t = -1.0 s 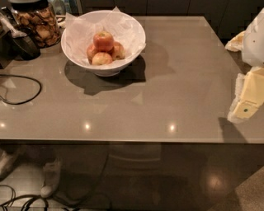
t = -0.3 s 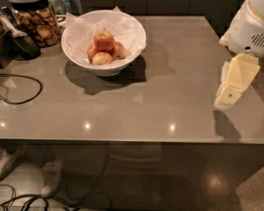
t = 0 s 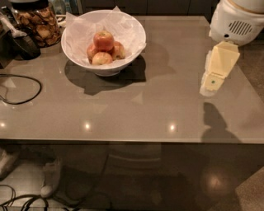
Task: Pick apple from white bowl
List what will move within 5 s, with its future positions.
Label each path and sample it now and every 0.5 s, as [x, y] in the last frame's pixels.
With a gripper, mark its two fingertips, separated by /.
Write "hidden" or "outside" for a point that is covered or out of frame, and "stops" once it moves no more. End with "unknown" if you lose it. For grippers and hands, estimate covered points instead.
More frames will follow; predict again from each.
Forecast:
robot gripper with cream fingers: [207, 93]/[210, 34] [204, 92]/[209, 33] [191, 75]/[200, 19] [175, 55]/[187, 4] [167, 46]/[179, 0] [157, 42]/[171, 1] [148, 39]/[163, 2] [139, 37]/[155, 3] [131, 35]/[146, 4] [125, 36]/[140, 6] [124, 37]/[140, 5]

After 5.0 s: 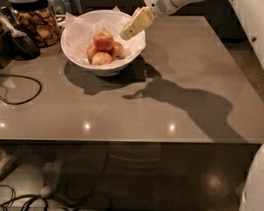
robot gripper with cream fingers: [124, 37]/[140, 5] [117, 41]/[133, 7] [111, 45]/[127, 8] [109, 48]/[124, 12] [106, 50]/[121, 17] [104, 53]/[118, 21] [102, 56]/[115, 23] [97, 55]/[108, 25] [92, 54]/[99, 27] [94, 50]/[96, 33] [94, 48]/[95, 35]

